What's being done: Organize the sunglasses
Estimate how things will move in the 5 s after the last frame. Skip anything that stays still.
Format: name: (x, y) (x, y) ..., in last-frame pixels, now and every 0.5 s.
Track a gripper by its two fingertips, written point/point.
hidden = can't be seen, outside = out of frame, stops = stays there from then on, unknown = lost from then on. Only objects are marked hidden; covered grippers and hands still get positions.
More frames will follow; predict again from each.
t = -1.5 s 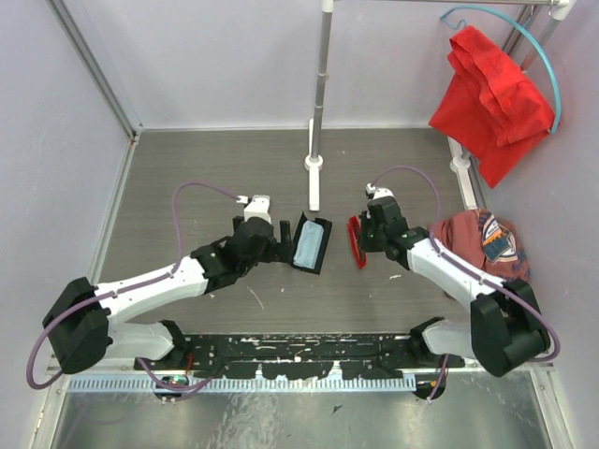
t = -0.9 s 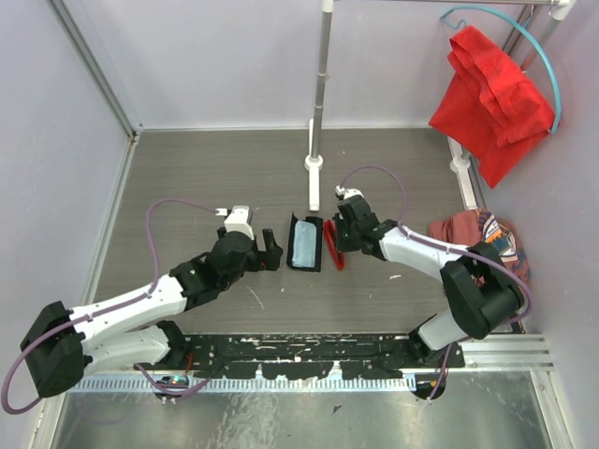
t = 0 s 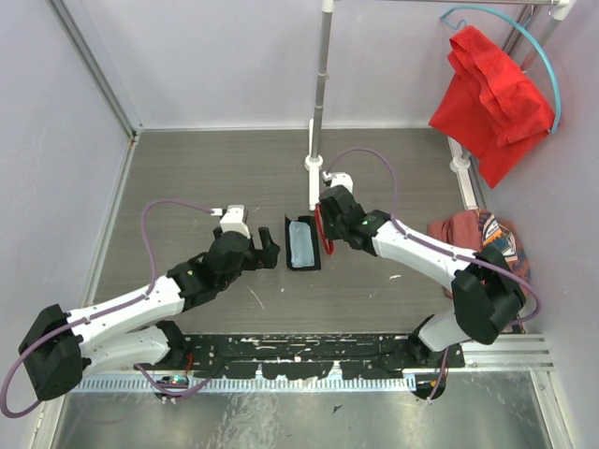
red sunglasses: (324, 230) (317, 233) (311, 236) (305, 239) stops
robot's right gripper: (327, 228)/(328, 227) (308, 232)/(310, 232) (306, 237)/(308, 237) (306, 236)/(308, 235) (307, 237)/(309, 236) (308, 238)/(310, 238) stops

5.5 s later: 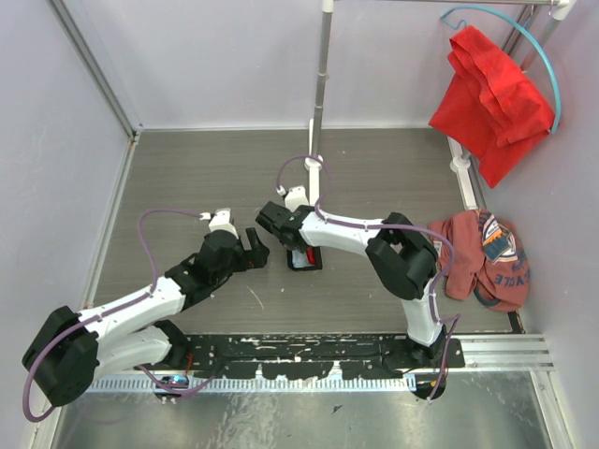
robot's left gripper: (240, 252)/(267, 249) (240, 252)/(267, 249) (239, 252)/(267, 248) (239, 252)/(266, 248) (238, 253)/(266, 250) (238, 253)/(266, 250) (238, 251)/(265, 248) (237, 250)/(264, 247) (232, 249)/(259, 245) (227, 251)/(255, 246) (226, 251)/(254, 246)

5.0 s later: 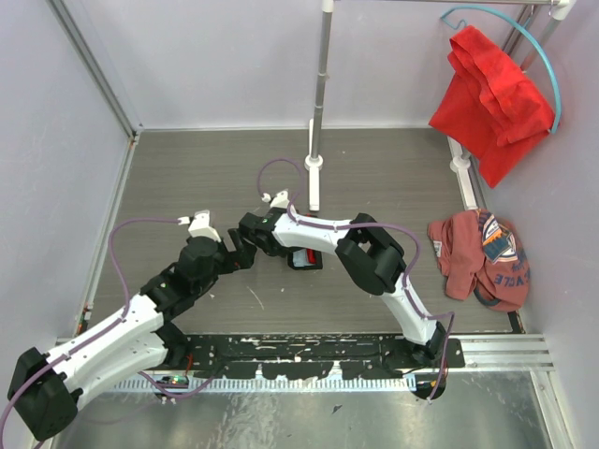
robot's right gripper: (313, 237)/(315, 237) (312, 238)/(315, 237) (310, 238)/(314, 237) (307, 239)/(314, 237) (301, 240)/(313, 236) (291, 233)/(310, 228) (296, 225)/(318, 221) (293, 228)/(317, 224) stops

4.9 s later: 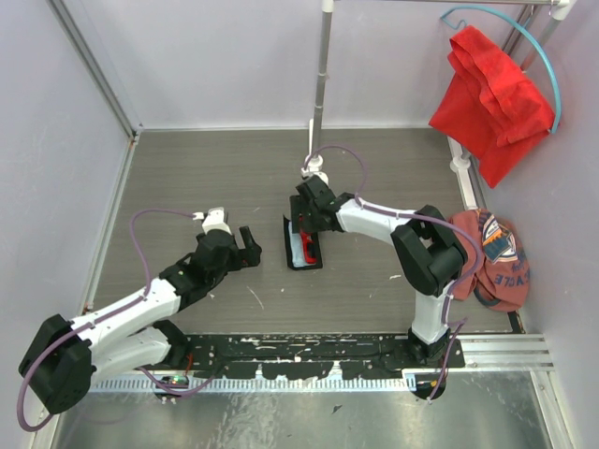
robot's left gripper: (231, 251)/(259, 247) (231, 251)/(259, 247) (231, 251)/(259, 247) (231, 251)/(259, 247) (231, 251)/(259, 246) (231, 250)/(259, 245) (236, 254)/(264, 250) (248, 247)/(276, 244) (255, 245)/(283, 242) (266, 239)/(294, 237) (274, 238)/(301, 237)
robot's right gripper: (296, 228)/(320, 226) (298, 229)/(318, 227) (300, 228)/(317, 227) (299, 231)/(320, 229) (301, 236)/(322, 234) (298, 239)/(320, 237) (311, 224)/(335, 223) (337, 234)/(361, 234) (332, 240)/(356, 240) (325, 241)/(348, 240) (321, 240)/(344, 240)

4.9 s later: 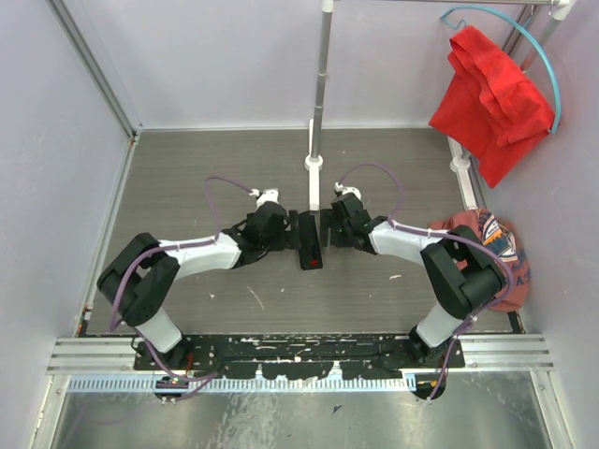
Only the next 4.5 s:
robot's left gripper: (273, 238)/(301, 237) (279, 237)/(307, 236) (282, 237)/(310, 236) (283, 238)/(311, 236) (277, 227)/(306, 226) (241, 243)/(269, 241) (199, 259)/(226, 254) (194, 268)/(221, 262) stops
robot's right gripper: (321, 240)/(344, 240) (320, 240)/(343, 239) (320, 240)/(343, 239) (325, 235)/(348, 234) (333, 234)/(357, 234) (356, 229)/(382, 232) (381, 231)/(407, 239) (387, 235)/(418, 245) stops

